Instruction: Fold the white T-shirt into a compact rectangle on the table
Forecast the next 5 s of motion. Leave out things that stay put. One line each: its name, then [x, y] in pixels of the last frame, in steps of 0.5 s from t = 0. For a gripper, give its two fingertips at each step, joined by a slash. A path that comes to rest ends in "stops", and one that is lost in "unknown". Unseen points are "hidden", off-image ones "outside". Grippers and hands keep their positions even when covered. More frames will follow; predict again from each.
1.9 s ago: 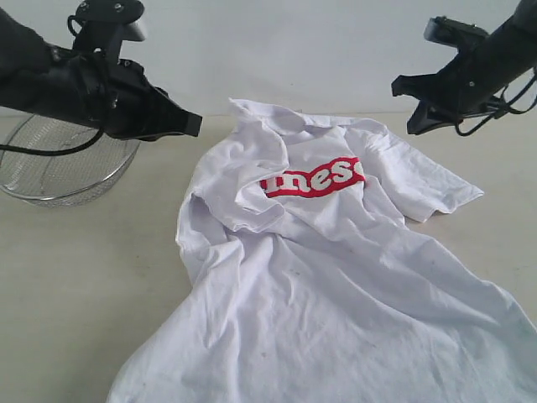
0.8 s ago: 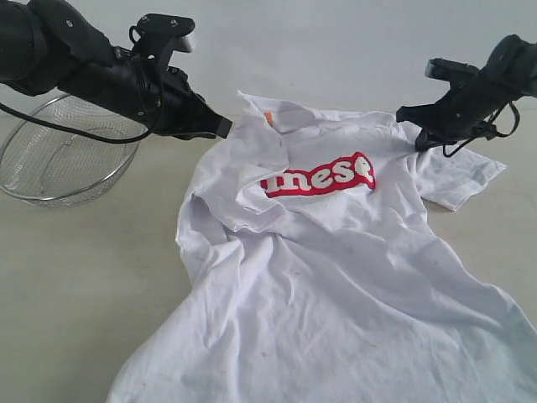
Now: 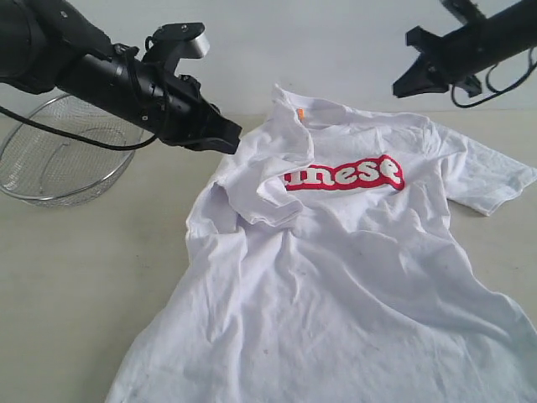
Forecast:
robot's left gripper: [235, 147]/[237, 147] [227, 163]/[230, 164] [243, 352]/[246, 355] outside outside outside outside [138, 397]/[141, 400] outside outside outside
robot's right gripper: [393, 93]/[393, 93] [363, 157]/[363, 157] [453, 349]/[453, 349] [465, 358]/[465, 358] [478, 400]/[478, 400] outside [442, 353]/[442, 353] [434, 363]/[434, 363] [435, 364]/[435, 364] [450, 377]/[450, 377] [427, 340]/[427, 340]

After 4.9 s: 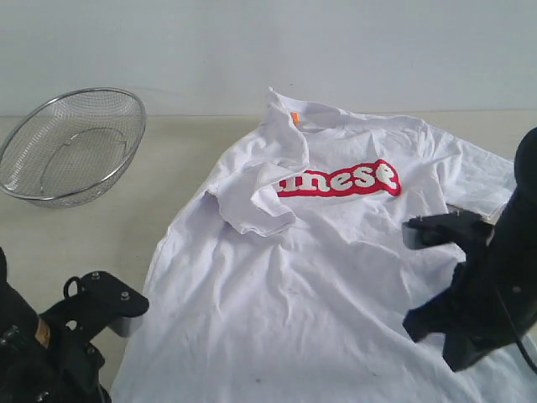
robot's left gripper: outside [133, 337]/[136, 340] [128, 334]/[131, 337] [130, 330]/[133, 333] [125, 327]/[128, 330] [22, 307]/[26, 309] [23, 305]/[27, 308] [77, 268]/[81, 270] [151, 260]/[154, 262] [160, 210]/[196, 225] [175, 184]/[210, 192]
robot's right gripper: [457, 373]/[457, 373] [318, 188]/[346, 192] [271, 133]/[297, 142] [294, 143]/[319, 148] [280, 154]/[295, 157] [273, 142]/[273, 142] [225, 106]/[226, 106] [208, 93]/[208, 93] [187, 76]/[211, 103] [241, 63]/[254, 90] [242, 57]/[254, 85]

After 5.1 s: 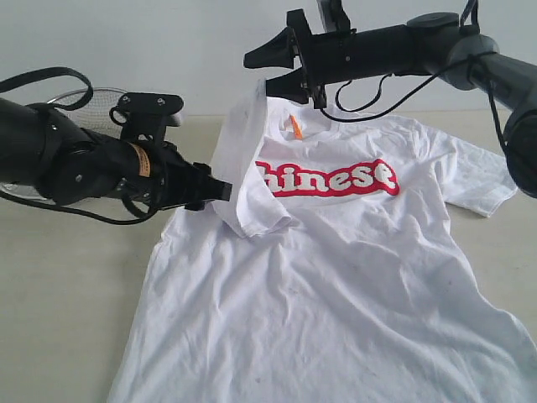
robot's left gripper: [181, 186]/[216, 193] [232, 204]/[266, 211] [256, 200]/[261, 201] [234, 176]/[236, 177] [208, 150]/[211, 150] [207, 159]/[250, 166] [232, 199]/[270, 206] [249, 179]/[252, 179] [226, 164]/[236, 166] [248, 196]/[287, 201] [264, 191]/[274, 192]
robot's right gripper: [243, 60]/[255, 87] [243, 62]/[255, 89] [243, 62]/[255, 89] [245, 62]/[258, 88] [263, 58]/[275, 83] [232, 63]/[249, 93] [233, 63]/[250, 94] [234, 70]/[252, 99] [244, 68]/[261, 99] stops

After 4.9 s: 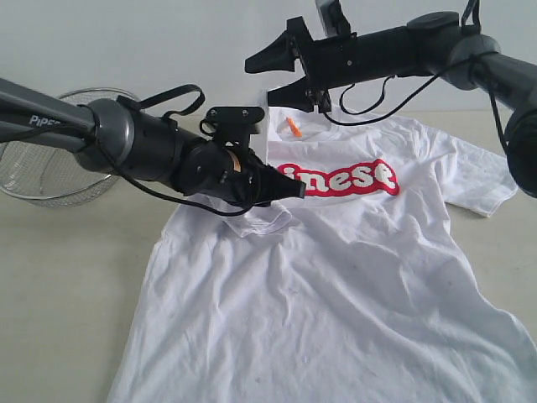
robot's left gripper: [262, 193]/[280, 195] [263, 190]/[266, 191] [230, 156]/[233, 156] [194, 126]/[196, 126] [167, 99]/[170, 100] [146, 90]/[149, 91] [126, 118]/[129, 118] [114, 134]/[117, 135] [106, 108]/[110, 108] [97, 115]/[101, 115] [97, 131]/[101, 131]
robot's right gripper: [244, 67]/[261, 98] [244, 67]/[261, 98] [244, 67]/[261, 97] [254, 47]/[267, 82] [288, 48]/[305, 79] [267, 135]/[294, 143] [279, 200]/[296, 199] [282, 201]/[306, 187] [305, 166]/[333, 158] [300, 184]/[341, 159] [264, 224]/[298, 193]

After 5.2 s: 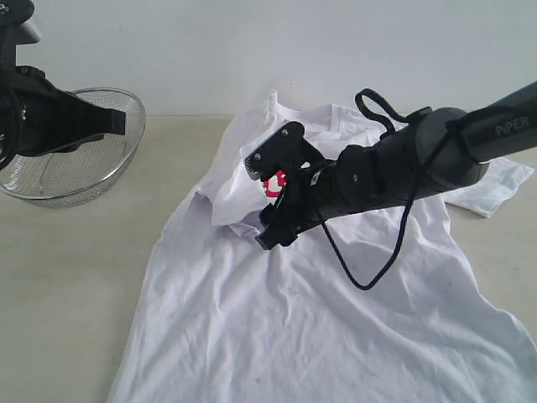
robot's left gripper: [98, 130]/[101, 130] [98, 129]/[101, 129] [98, 129]/[101, 129] [98, 129]/[101, 129] [98, 129]/[101, 129] [97, 131]/[101, 131] [92, 122]/[96, 123] [75, 108]/[79, 109] [74, 116]/[78, 117] stops
robot's right gripper: [265, 228]/[298, 196] [241, 217]/[272, 188] [243, 223]/[272, 191] [247, 231]/[270, 194] [259, 224]/[283, 189] [268, 208]/[270, 206] [209, 196]/[209, 196] [140, 142]/[157, 136] [128, 135]/[151, 129] [369, 117]/[369, 117] [400, 125]/[400, 125]

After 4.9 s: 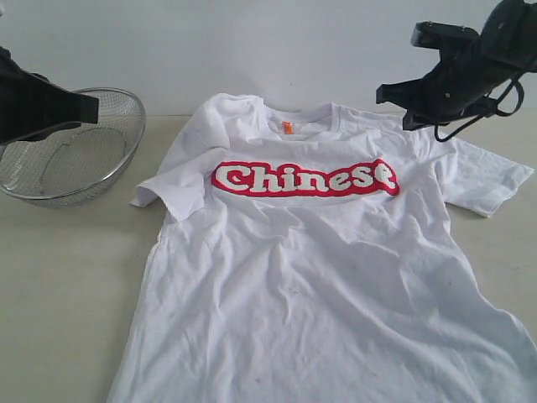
robot's left gripper: [74, 115]/[78, 116] [74, 115]/[78, 116] [74, 114]/[78, 114] [74, 113]/[78, 114] [75, 111]/[79, 111] [75, 109]/[79, 110] [75, 109]/[79, 110] [76, 106]/[80, 107] [133, 105]/[136, 106] [186, 130]/[188, 131] [186, 149]/[188, 150]
robot's right gripper: [404, 127]/[404, 127] [411, 140]/[411, 140] [427, 144]/[427, 144] [423, 162]/[423, 162] [420, 155]/[420, 155] [461, 151]/[461, 151] [477, 134]/[477, 134] [444, 91]/[444, 91] [353, 130]/[353, 130] [319, 200]/[319, 200] [295, 214]/[295, 214]

